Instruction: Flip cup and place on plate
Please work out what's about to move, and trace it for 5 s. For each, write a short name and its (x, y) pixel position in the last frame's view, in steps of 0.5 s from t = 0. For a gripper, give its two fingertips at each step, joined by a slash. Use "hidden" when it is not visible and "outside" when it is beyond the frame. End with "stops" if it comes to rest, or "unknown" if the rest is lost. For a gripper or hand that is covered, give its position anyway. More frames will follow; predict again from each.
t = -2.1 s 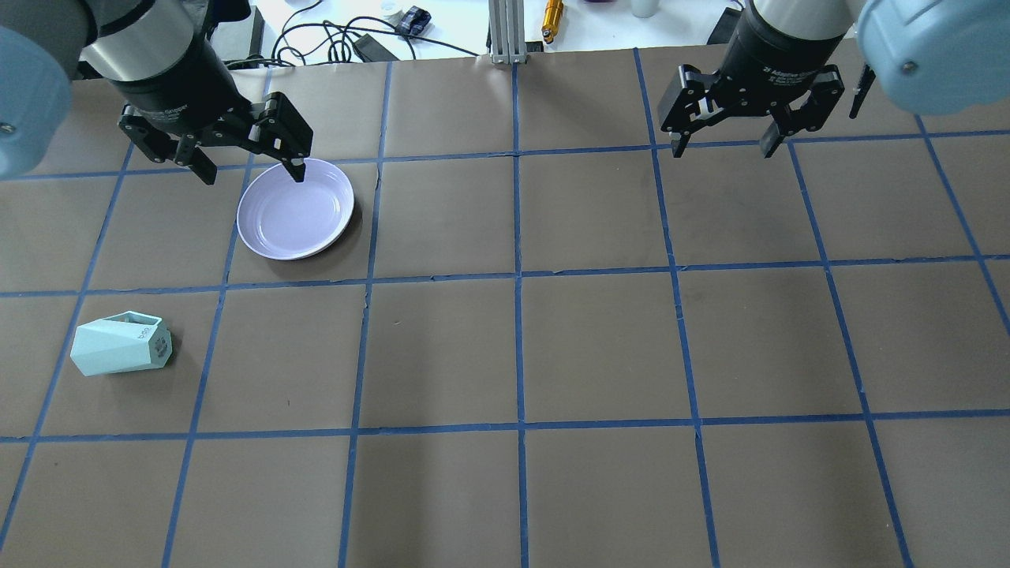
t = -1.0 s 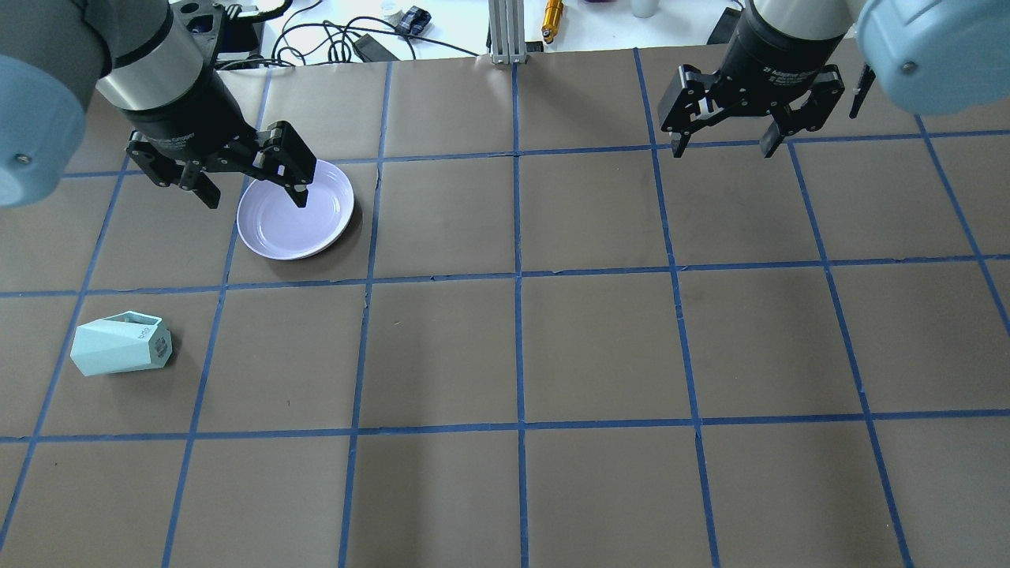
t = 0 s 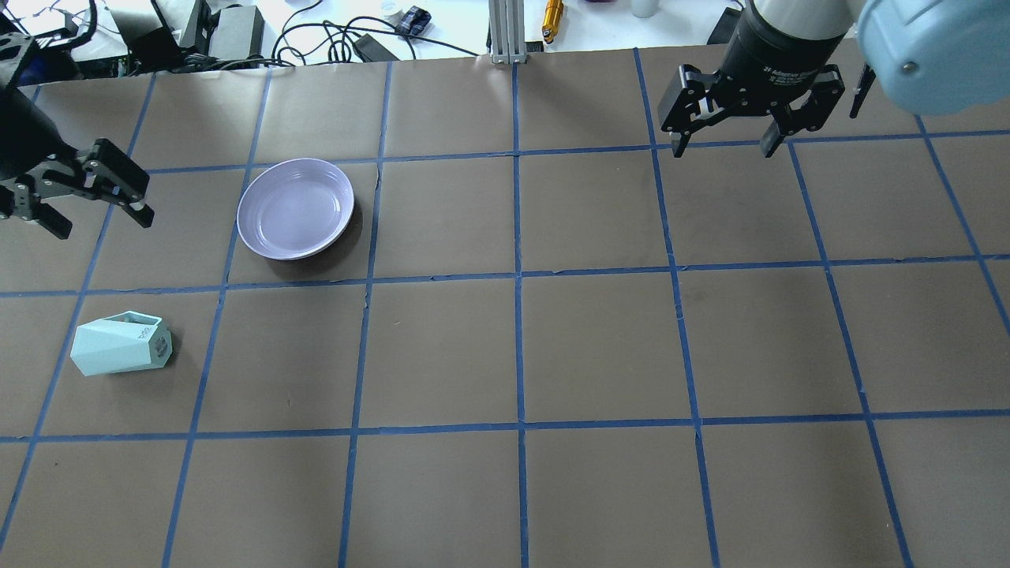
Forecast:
mint hexagonal cup: (123, 344) (123, 344) (123, 344) (123, 344) (123, 344) (123, 344) (123, 344) (122, 343) (114, 333) (106, 297) (132, 232)
robot's left gripper: (70, 233)/(147, 223) (7, 280)/(70, 266) (7, 308)/(52, 290) (25, 320)/(56, 301) (49, 328)/(68, 307) (77, 352)/(82, 328) (94, 353)/(92, 330) (109, 345)/(106, 331) (109, 328)/(108, 327) (94, 292)/(94, 290) (133, 224)/(134, 223)

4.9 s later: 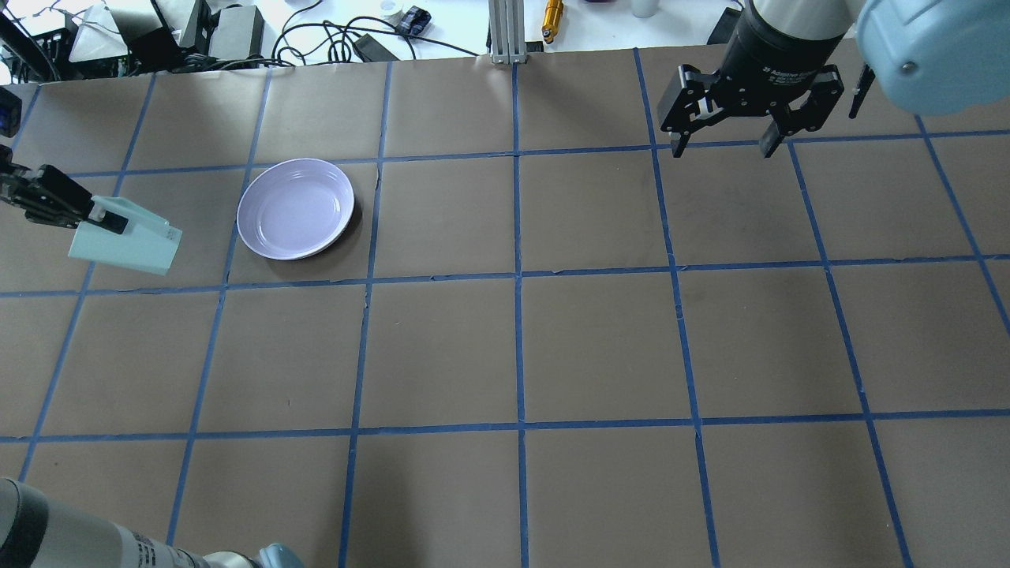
mint hexagonal cup: (125, 235) (183, 213) (242, 190) (271, 191) (277, 202) stops
robot's left gripper: (124, 232)/(125, 231) (204, 191)/(206, 191) (264, 180)/(266, 180) (289, 189)/(291, 190) (296, 205)/(298, 206) (289, 206)/(302, 211) (265, 186)/(308, 198) (240, 170)/(299, 177) (226, 171)/(299, 174) (227, 177)/(305, 183) (206, 189)/(289, 192)

